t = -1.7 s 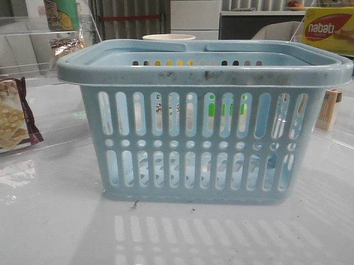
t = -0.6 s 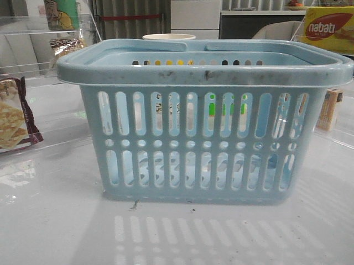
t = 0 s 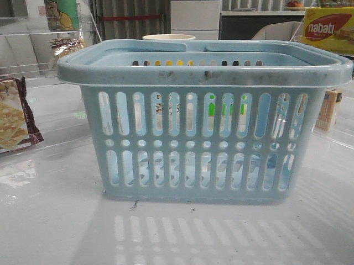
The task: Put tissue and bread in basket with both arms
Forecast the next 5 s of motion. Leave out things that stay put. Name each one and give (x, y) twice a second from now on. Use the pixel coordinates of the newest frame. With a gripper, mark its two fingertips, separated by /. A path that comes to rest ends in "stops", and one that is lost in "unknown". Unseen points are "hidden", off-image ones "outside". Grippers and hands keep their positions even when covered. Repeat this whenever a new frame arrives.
black tissue pack: hidden hidden hidden hidden hidden hidden hidden hidden (236, 91) (259, 171) (259, 171)

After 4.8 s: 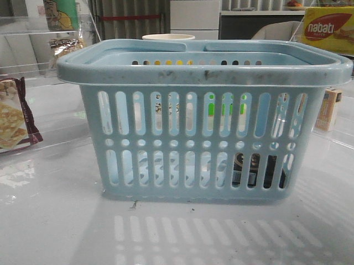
bread in clear wrapper: (67, 54) (67, 54) (67, 54) (67, 54) (68, 54) (103, 31) (139, 12) (153, 142) (151, 145) stops
left gripper: outside outside outside (48, 58)/(84, 49) (58, 56)/(79, 50) outside outside outside outside outside outside

